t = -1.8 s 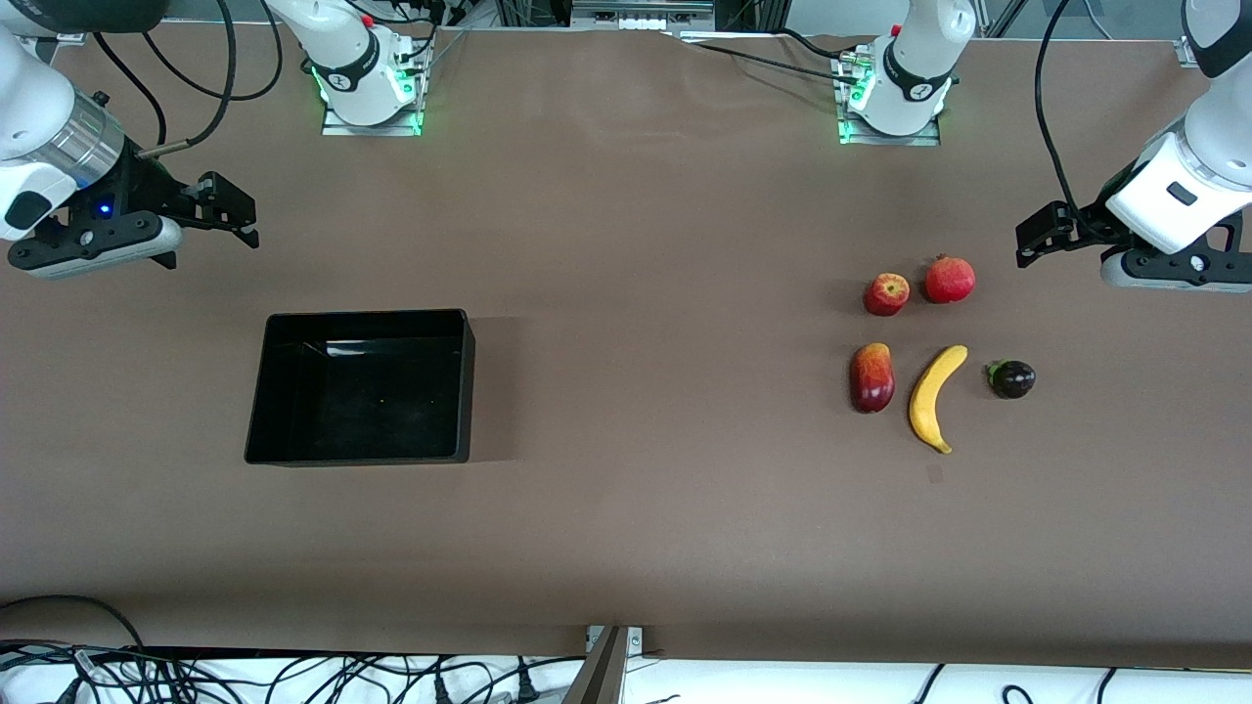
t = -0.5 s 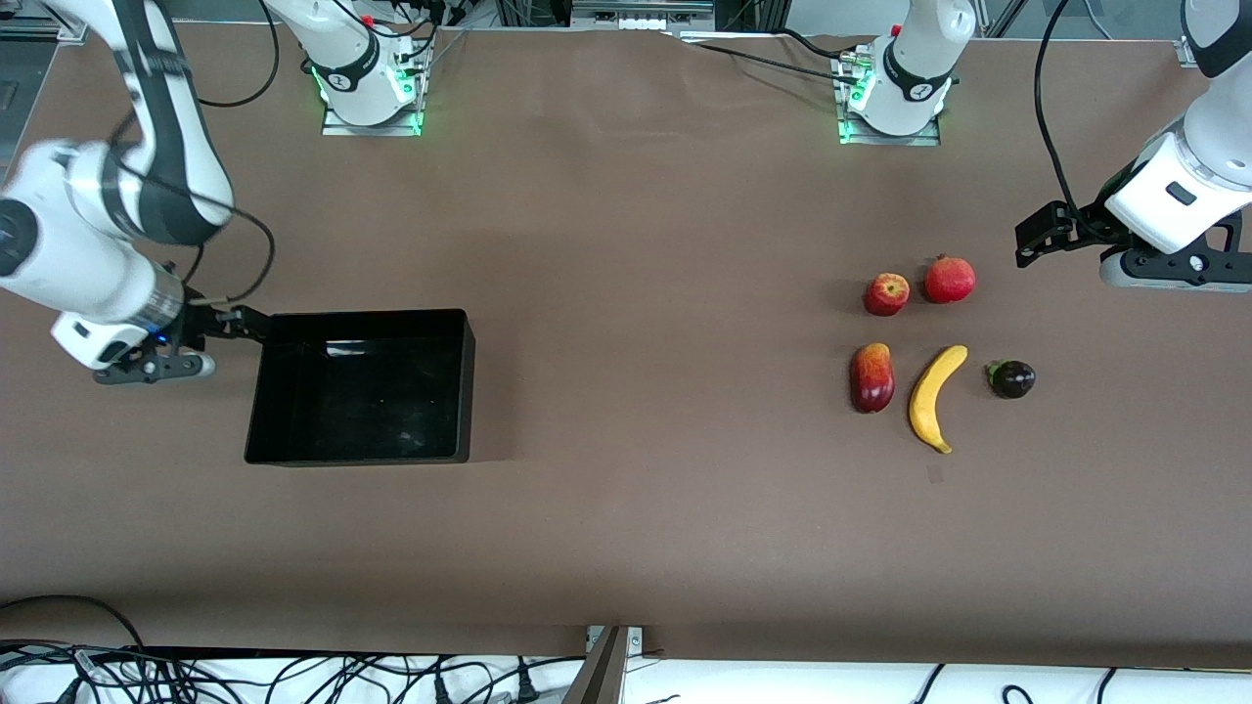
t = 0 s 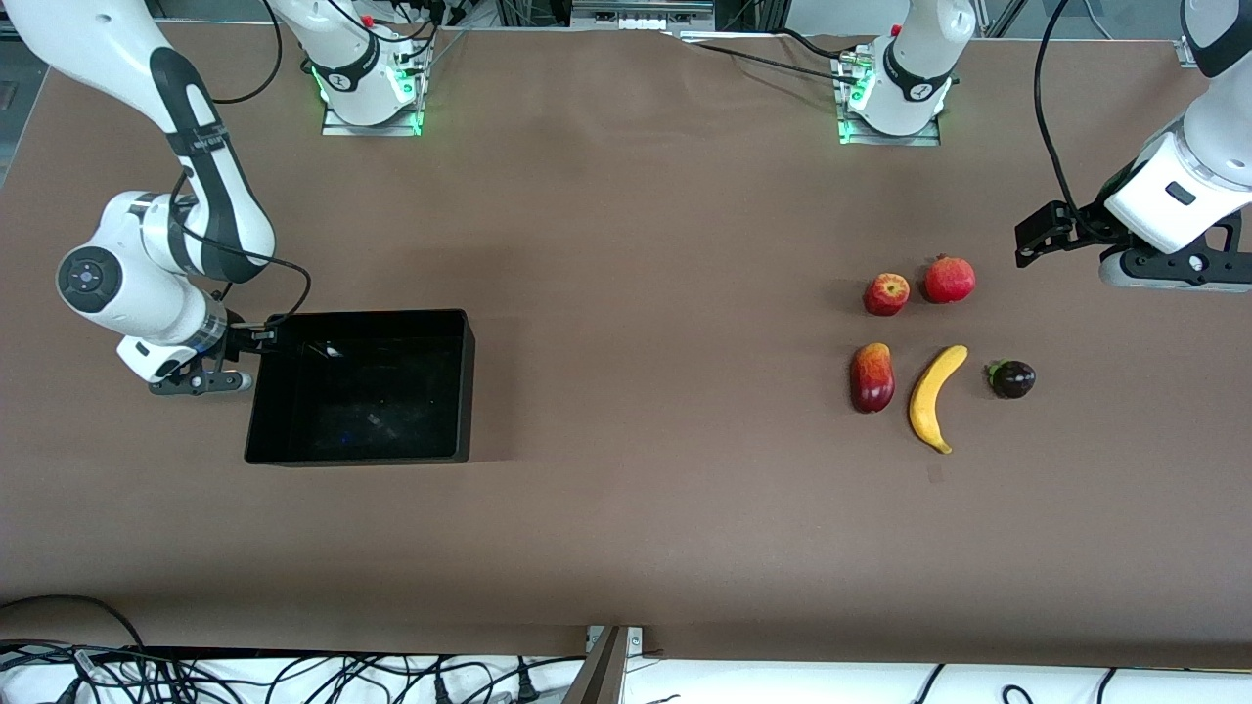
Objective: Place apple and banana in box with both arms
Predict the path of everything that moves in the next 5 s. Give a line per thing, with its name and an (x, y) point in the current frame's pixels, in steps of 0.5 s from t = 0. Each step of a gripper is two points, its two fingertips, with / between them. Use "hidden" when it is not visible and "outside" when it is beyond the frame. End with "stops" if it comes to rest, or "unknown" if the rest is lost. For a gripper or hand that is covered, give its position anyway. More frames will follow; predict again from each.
black box: (362, 387) (358, 385) (428, 390) (523, 385) (668, 359) (708, 366) (741, 372) stops
robot's left gripper: (1022, 260)/(1099, 263) (1022, 260)/(1099, 263) (1021, 260)/(1099, 263) (1021, 260)/(1099, 263) (1021, 260)/(1099, 263) (1021, 260)/(1099, 263) (1021, 260)/(1099, 263) (1021, 260)/(1099, 263) (1003, 242)/(1079, 246) (921, 288)/(983, 295) (867, 287)/(919, 299)
robot's right gripper: (238, 357)/(290, 354) (265, 355)/(283, 354) (299, 365)/(301, 365) (414, 357)/(416, 356) (572, 318)/(574, 318) (633, 329)/(635, 329) (641, 329)/(649, 329) (601, 347)/(647, 348) (464, 332)/(529, 332) (311, 277)/(382, 270) (223, 248)/(292, 239)

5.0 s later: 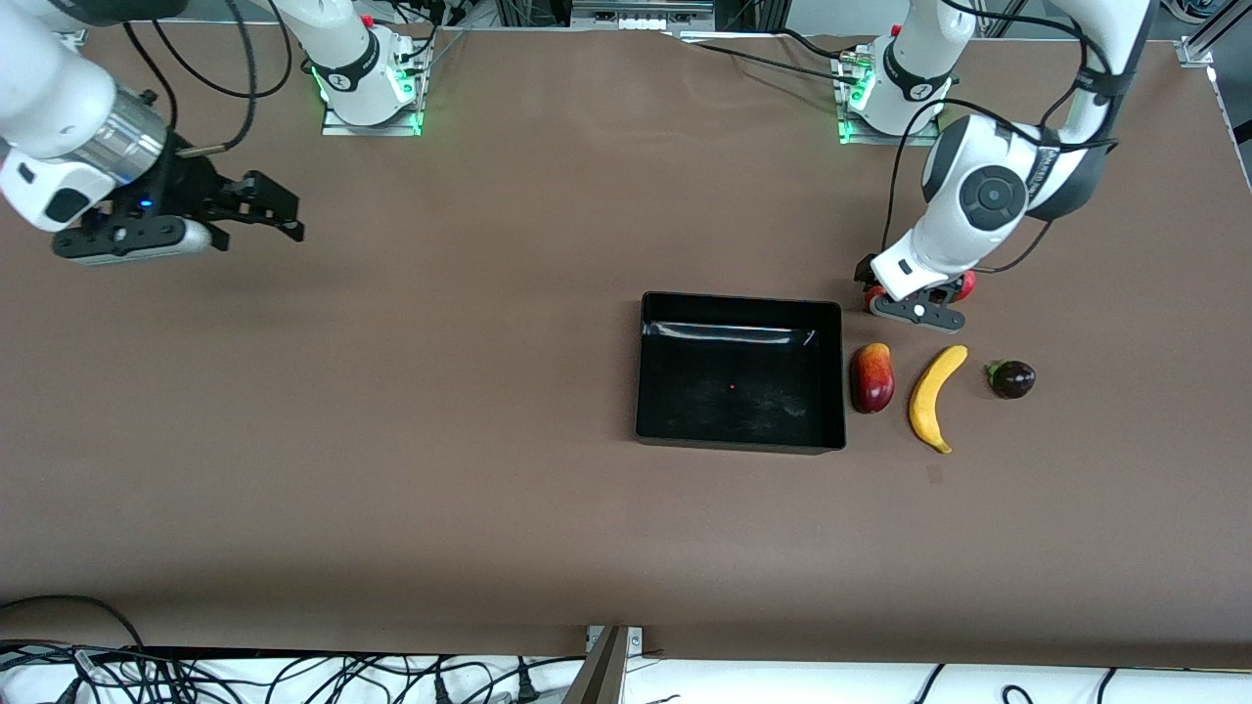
red-yellow apple: (886, 293) (886, 293) hidden hidden hidden (777, 334) stops
yellow banana: (933, 397) (933, 397) (933, 397) (933, 397) (933, 397) (933, 397) (933, 397) (933, 397) (933, 397) (932, 387) (920, 373)
robot's left gripper: (868, 287)/(921, 299) (869, 292)/(918, 305) (883, 299)/(917, 308) (871, 308)/(912, 312) (767, 349)/(802, 345) (756, 346)/(797, 341) (820, 351)/(879, 344) (922, 371)/(976, 392) (910, 365)/(951, 388) (925, 376)/(941, 385) (908, 350)/(928, 359)
robot's right gripper: (228, 247)/(297, 238) (189, 255)/(262, 248) (177, 259)/(252, 252) (171, 273)/(246, 267) (166, 283)/(242, 278) stops

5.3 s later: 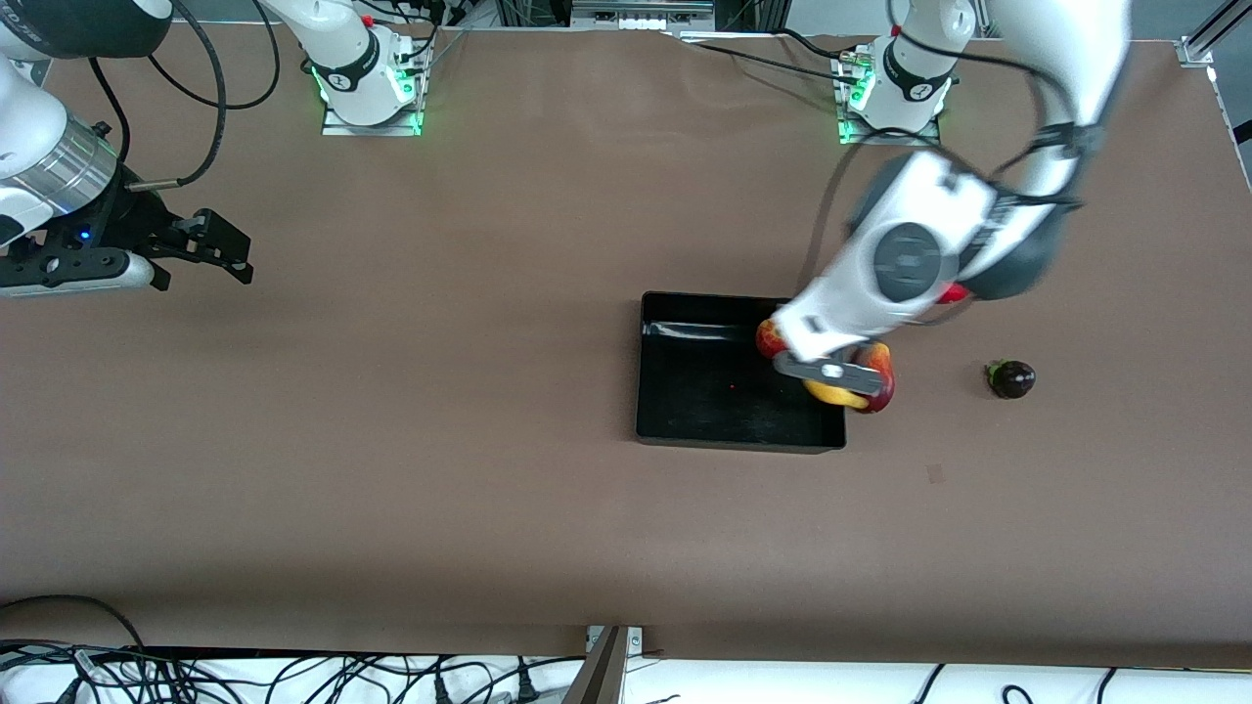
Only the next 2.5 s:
yellow banana: (827, 352) (718, 362) (703, 373) stops
robot's left gripper: (801, 328)/(822, 333) (690, 346)/(709, 349) (686, 359)/(715, 363) (718, 369)/(776, 368) (864, 336)/(935, 338) (1000, 252)/(1080, 256)

